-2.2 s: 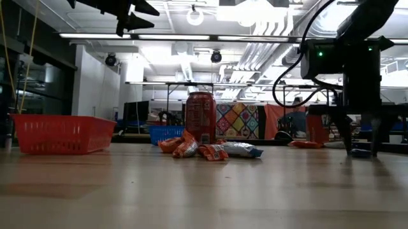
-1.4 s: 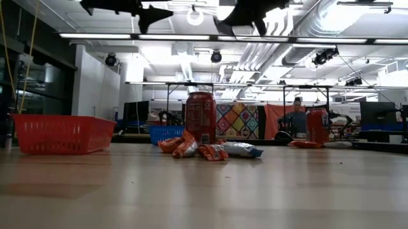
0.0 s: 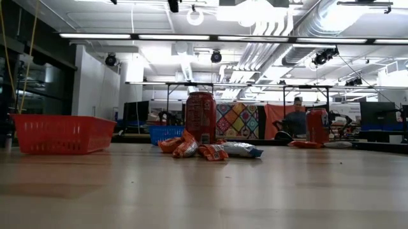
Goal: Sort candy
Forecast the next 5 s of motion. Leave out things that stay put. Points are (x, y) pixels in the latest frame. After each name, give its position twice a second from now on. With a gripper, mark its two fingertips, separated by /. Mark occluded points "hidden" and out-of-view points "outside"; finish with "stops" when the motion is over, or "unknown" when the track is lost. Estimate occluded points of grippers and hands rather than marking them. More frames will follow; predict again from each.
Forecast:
silver and blue candy bar: hidden hidden hidden hidden (145, 27) (81, 87) (75, 108) hidden hidden hidden hidden
silver and blue candy bar: (242, 150) (242, 150) (242, 150) (242, 150) (242, 150) (242, 150) (242, 150) (242, 150) (242, 150) (244, 143) (245, 112)
robot's left gripper: outside outside outside outside (140, 45)/(140, 45) (68, 97)/(68, 97) (59, 120)/(63, 116) (97, 71)/(103, 56) (148, 5)/outside (150, 5)/outside outside
robot's right gripper: outside outside outside outside outside (238, 7)/(246, 18) (238, 5)/(245, 18) outside/(246, 18) (252, 101)/(255, 107) (245, 158)/(252, 156) (264, 121)/(264, 120)

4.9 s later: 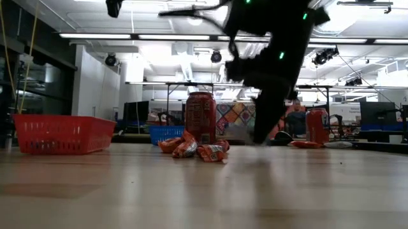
silver and blue candy bar: (247, 135) (233, 36) (211, 8) (201, 8) (199, 7) (168, 19) (105, 67) (74, 105) hidden hidden hidden
robot's left gripper: outside (174, 2)/outside (196, 2)/outside (196, 8)/outside (199, 4)/outside (179, 10)/(180, 9) (106, 67)/(106, 67) (79, 113)/(82, 112) (83, 94)/(94, 86) (48, 45)/(28, 24) outside
robot's right gripper: (258, 141)/(258, 141) (231, 33)/(231, 33) (213, 15)/(213, 15) (201, 11)/(201, 11) (199, 9)/(199, 9) (210, 11)/(215, 15) (252, 47)/(260, 48) (271, 60)/(279, 60) (277, 57)/(285, 59) (273, 36)/(281, 44) (273, 35)/(281, 44)

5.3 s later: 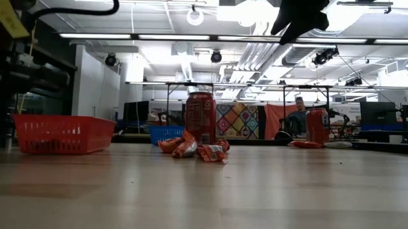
silver and blue candy bar: hidden hidden hidden (113, 63) (102, 82) (90, 101) hidden hidden hidden hidden hidden
robot's left gripper: outside outside outside (124, 65)/(124, 65) (73, 110)/(73, 110) (74, 110)/(74, 110) (61, 130)/(61, 130) (65, 126)/(70, 125) (79, 94)/(89, 88) (138, 6)/outside (147, 2)/outside
robot's right gripper: (273, 35)/(281, 44) (275, 37)/(281, 45) (275, 37)/(281, 45) (275, 37)/(281, 44) (275, 37)/(281, 44) (275, 37)/(281, 44) (275, 37)/(281, 44) (274, 37)/(280, 44) (275, 37)/(280, 44) (260, 25)/(268, 36) (260, 47)/(273, 55)

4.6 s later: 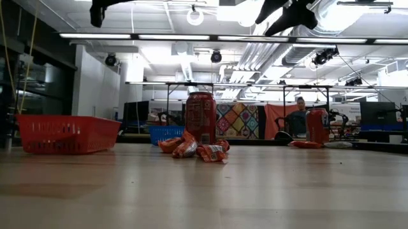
silver and blue candy bar: (338, 145) (338, 145) (338, 145) (338, 145) (338, 145) (338, 145) (342, 147) (347, 149) (337, 151) stops
robot's left gripper: outside (147, 6)/outside (143, 20)/(146, 13) (138, 27)/(141, 21) (137, 29)/(140, 23) stops
robot's right gripper: (257, 25)/(266, 36) (270, 60)/(284, 66) (301, 112)/(312, 110) (342, 132)/(345, 131) (346, 137)/(346, 137) (344, 145)/(344, 145) (348, 148)/(348, 148) (354, 152)/(354, 152) (329, 132)/(329, 132) (314, 95)/(313, 95) (330, 109)/(307, 115)

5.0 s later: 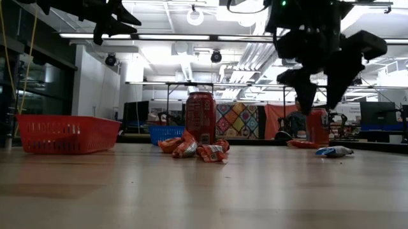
silver and blue candy bar: (335, 151) (335, 151) (335, 151) (337, 152) (310, 130) (248, 49) (216, 12) (197, 5) (185, 3) (178, 5) (143, 32)
robot's left gripper: (137, 31)/(141, 25) (139, 30)/(142, 24) (143, 30)/(146, 25) (158, 20)/(159, 12) (176, 4)/outside outside (176, 4)/outside outside (190, 6)/outside outside (150, 32)/(150, 31)
robot's right gripper: (330, 109)/(307, 115) (336, 147)/(310, 148) (344, 159)/(317, 156) (330, 159)/(328, 158) (293, 134)/(293, 134) (239, 37)/(239, 37) outside outside outside outside (210, 2)/(216, 11)

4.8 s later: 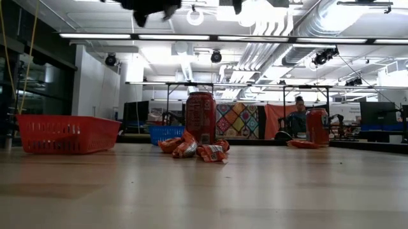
silver and blue candy bar: (170, 8) (102, 67) (86, 115) (83, 117) hidden hidden hidden hidden hidden hidden hidden
robot's left gripper: (180, 5)/(180, 4) (107, 77)/(107, 77) (94, 120)/(95, 120) (87, 127)/(90, 126) (84, 119)/(93, 113) (139, 24)/(140, 8) (95, 21)/(65, 9) outside outside outside outside
robot's right gripper: outside (230, 27)/(240, 38) (234, 38)/(245, 48) (237, 41)/(247, 50) (237, 42)/(248, 51) (238, 42)/(248, 51) (241, 45)/(250, 54) (251, 52)/(257, 59) (251, 50)/(260, 60) (255, 49)/(265, 60) (254, 49)/(265, 60)

